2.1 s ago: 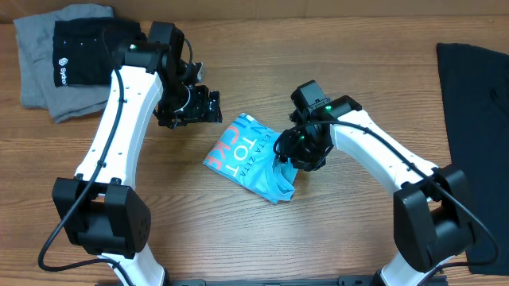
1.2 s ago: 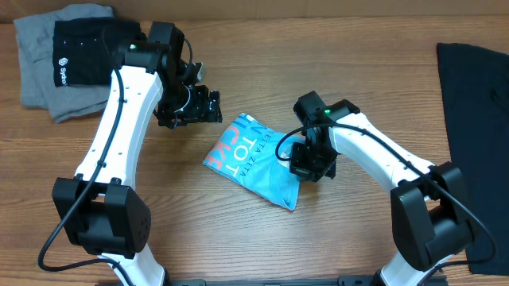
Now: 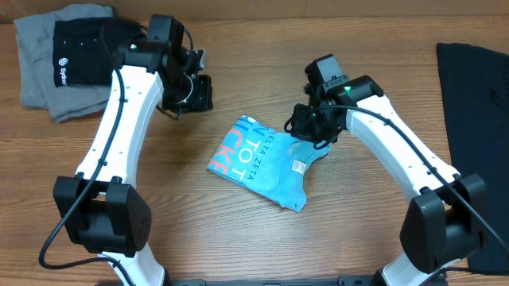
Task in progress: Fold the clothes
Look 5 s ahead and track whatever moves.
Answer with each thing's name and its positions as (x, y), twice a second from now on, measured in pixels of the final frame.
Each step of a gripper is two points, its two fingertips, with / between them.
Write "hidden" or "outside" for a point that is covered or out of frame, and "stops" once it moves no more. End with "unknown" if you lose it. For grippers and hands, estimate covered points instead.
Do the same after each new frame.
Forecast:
light blue printed T-shirt: (266, 163) (266, 163) (266, 164) (279, 169) (292, 174) (292, 174) (292, 174) (292, 174) (292, 174) (289, 169) (247, 120)
robot's left gripper: (210, 105)/(212, 105) (271, 128)/(272, 128) (268, 123)/(275, 124) (239, 100)/(251, 100) (217, 115)/(241, 113) (212, 111)/(240, 111) (207, 145)/(241, 145) (227, 179)/(255, 176) (244, 175)/(272, 169) (256, 170)/(258, 170) (201, 89)/(203, 89)
robot's right gripper: (294, 136)/(294, 136) (287, 168)/(287, 168) (293, 200)/(293, 200) (311, 203)/(311, 203) (328, 147)/(362, 164) (360, 129)/(392, 152) (365, 125)/(396, 149) (365, 124)/(395, 147) (364, 123)/(395, 147) (364, 124)/(395, 148) (364, 128)/(395, 152)

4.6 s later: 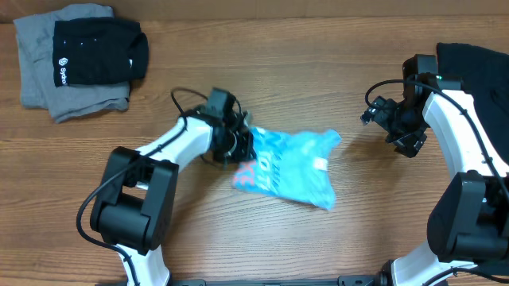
light blue printed T-shirt: (288, 167) (232, 103) (182, 56) (148, 37) (119, 37) (110, 46) stops
robot's left gripper: (250, 155)/(251, 155) (185, 73)/(187, 73) (156, 53)/(157, 53) (117, 15)/(118, 16) (75, 27)/(77, 26) (49, 30)/(59, 28) (35, 59)/(50, 52) (105, 35)/(129, 28) (124, 53)/(144, 41) (117, 52)/(133, 41) (117, 25)/(118, 25)
robot's right gripper: (364, 125)/(395, 149) (364, 130)/(395, 154) (363, 137)/(395, 161) (363, 137)/(395, 161) (363, 138)/(395, 162) (362, 142)/(394, 166) stops

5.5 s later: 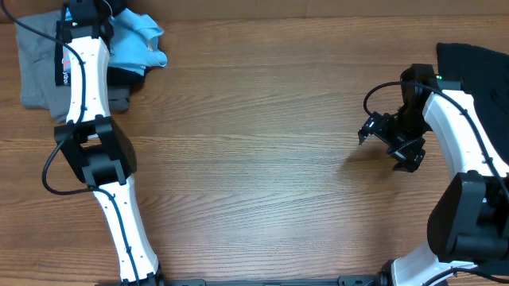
light blue printed T-shirt: (112, 41) (112, 39) (112, 39) (112, 39) (104, 37) (95, 36) (82, 38) (80, 46) stops
robot's left gripper: (96, 7)/outside (71, 25)/(101, 4) (34, 41)/(69, 23) (71, 60)/(96, 48) (81, 52)/(82, 52) (48, 41)/(49, 40) (32, 49)/(34, 48) (16, 67)/(50, 50) outside (88, 30)/(93, 28) outside
robot's right gripper: (360, 144)/(393, 167) (360, 144)/(393, 167) (359, 141)/(391, 164) (351, 143)/(384, 165) (350, 142)/(384, 164) (350, 141)/(383, 163) (350, 141)/(383, 163) (350, 142)/(383, 164) (350, 140)/(383, 162) (350, 142)/(384, 164) (352, 134)/(385, 156)

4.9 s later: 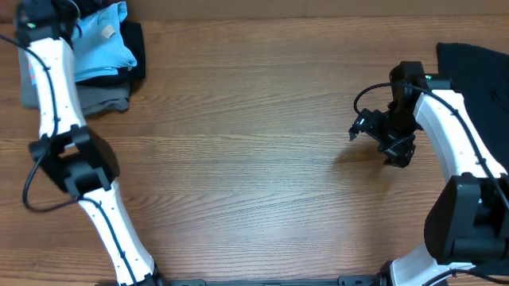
robot's left gripper: outside outside (56, 71)/(112, 64) (66, 159)/(130, 155) (84, 208)/(139, 195) (102, 220)/(151, 206) stops
robot's right gripper: (351, 139)/(383, 161) (370, 122)/(407, 145) (398, 153)/(439, 176) (394, 147)/(431, 168) (391, 139)/(428, 160) (388, 137)/(424, 159) (386, 142)/(423, 164) (393, 153)/(427, 170) (382, 157)/(413, 167) (382, 152)/(419, 155) (373, 158)/(409, 162)

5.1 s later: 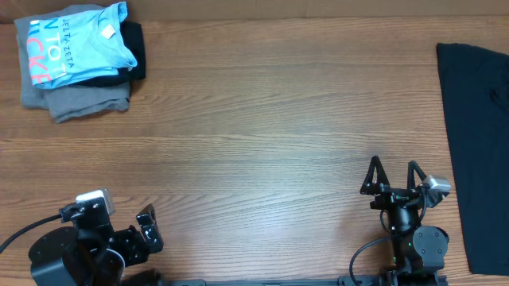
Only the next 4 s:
robot's left gripper: (103, 220)/(151, 206) (103, 220)/(151, 206) (106, 191)/(155, 183) (144, 157)/(187, 162) (141, 160)/(184, 165) (140, 168)/(181, 168) stops

